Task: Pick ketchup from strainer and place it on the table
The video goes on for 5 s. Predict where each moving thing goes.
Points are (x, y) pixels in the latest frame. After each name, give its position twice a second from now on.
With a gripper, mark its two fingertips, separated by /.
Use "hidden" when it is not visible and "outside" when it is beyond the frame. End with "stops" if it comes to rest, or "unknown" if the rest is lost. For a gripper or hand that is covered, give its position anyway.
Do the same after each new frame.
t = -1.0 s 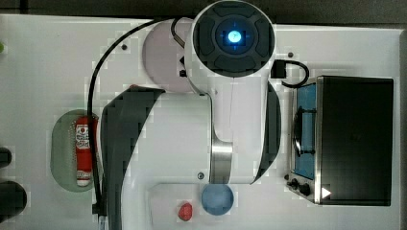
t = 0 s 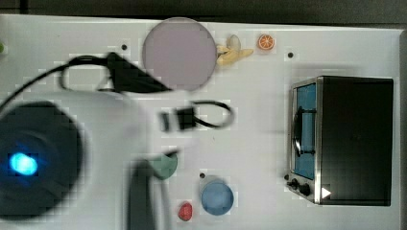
red ketchup bottle: hidden hidden (86, 148) (86, 148) (86, 148) (87, 148) (87, 149) (87, 149) (80, 143) (97, 133) hidden
gripper: (168, 132)/(127, 105) (88, 146)/(49, 138) (53, 163)/(15, 163) (76, 153)/(43, 155) (94, 152)/(65, 153) (97, 150)/(70, 151) (94, 149)/(75, 150) (90, 154)/(70, 152) (70, 149)/(46, 145) (106, 134)/(81, 131) (182, 105)/(158, 102)

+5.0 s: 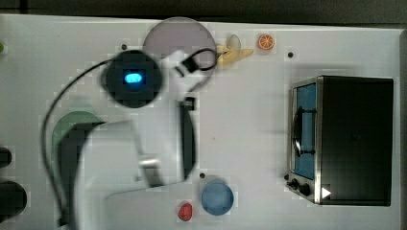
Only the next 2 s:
red ketchup bottle: hidden (230, 105) (223, 118) (216, 127) (211, 128)
gripper: (176, 106)/(152, 103) (242, 113)/(219, 107) (242, 131)/(222, 126) (225, 135)/(199, 129) (230, 135)/(202, 127)

